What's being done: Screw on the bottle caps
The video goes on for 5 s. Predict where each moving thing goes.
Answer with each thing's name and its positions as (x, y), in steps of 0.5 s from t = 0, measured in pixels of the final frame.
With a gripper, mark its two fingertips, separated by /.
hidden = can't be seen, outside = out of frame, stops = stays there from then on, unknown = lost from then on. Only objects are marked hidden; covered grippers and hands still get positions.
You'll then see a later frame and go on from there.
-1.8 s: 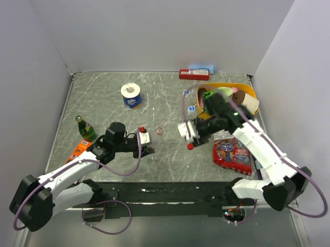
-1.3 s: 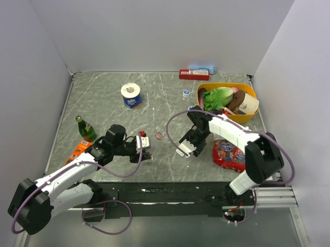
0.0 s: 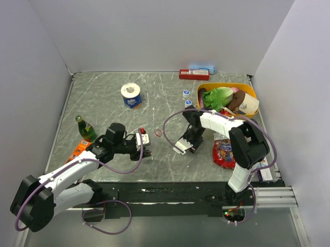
clear bottle with red label: (152, 146) (152, 146) (152, 146) (151, 150) (149, 153) (149, 151) (150, 150) (150, 149) (153, 141) (152, 138) (154, 136)
red bottle cap: (190, 147) hidden hidden hidden hidden hidden hidden hidden (159, 127) (158, 121) (159, 119)
robot's left gripper: (150, 148)/(151, 155) (150, 148)/(151, 154) (150, 148)/(151, 155) (149, 152)/(150, 159) (152, 152)/(152, 159) (155, 149)/(154, 156) (155, 149)/(154, 156) (155, 148)/(156, 155) (154, 140)/(157, 147) (151, 136)/(156, 141) (155, 135)/(159, 140)
robot's right gripper: (193, 148)/(187, 143) (194, 150)/(188, 146) (192, 149)/(188, 146) (186, 137)/(182, 132) (176, 143)/(171, 138) (171, 145)/(166, 140) (171, 146)/(166, 141) (169, 141)/(165, 136) (161, 130)/(160, 124) (158, 122)/(160, 117) (156, 120)/(162, 106)

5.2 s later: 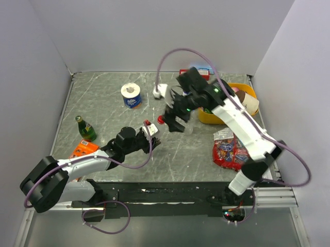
clear bottle with red label: (155, 136) (156, 146) (155, 147) (156, 147) (154, 146) (155, 139) (158, 126) (156, 135) (153, 146) stops
red bottle cap: (161, 120) (170, 140) (170, 144) hidden hidden (166, 124) (167, 111) (167, 124) hidden hidden hidden
robot's left gripper: (157, 137)/(161, 142) (162, 143)/(161, 150) (161, 147)/(160, 154) (162, 146)/(161, 153) (161, 145)/(160, 152) (160, 142)/(160, 148) (151, 123)/(156, 127) (152, 132)/(155, 138) (156, 146)/(155, 153) stops
robot's right gripper: (170, 130)/(174, 113) (175, 138)/(166, 122) (179, 149)/(168, 139) (173, 149)/(167, 144) (173, 145)/(167, 139) (171, 139)/(167, 133) (164, 110)/(168, 106) (174, 106)/(175, 96) (175, 147)/(168, 134) (171, 144)/(166, 136) (170, 144)/(166, 138)

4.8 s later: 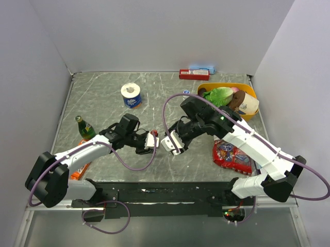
clear bottle with red label: (153, 146) (154, 143) (159, 127) (155, 116) (157, 115) (162, 122) (164, 128) stops
red bottle cap: hidden hidden (165, 108) (156, 97) (157, 96) (161, 103) (163, 111) (164, 115) stops
robot's left gripper: (157, 146)/(156, 153) (157, 141)/(157, 148) (157, 130)/(162, 134) (156, 123)/(161, 126) (159, 124)/(164, 128) (159, 123)/(167, 131) (139, 129)/(149, 144) (132, 132)/(143, 145) stops
robot's right gripper: (171, 144)/(165, 136) (169, 138)/(166, 131) (159, 107)/(161, 104) (161, 117)/(167, 108) (156, 105)/(163, 98) (153, 102)/(156, 99) (163, 122)/(165, 118) (160, 119)/(162, 114) (159, 126)/(162, 116) (157, 127)/(163, 112) (157, 120)/(165, 105)

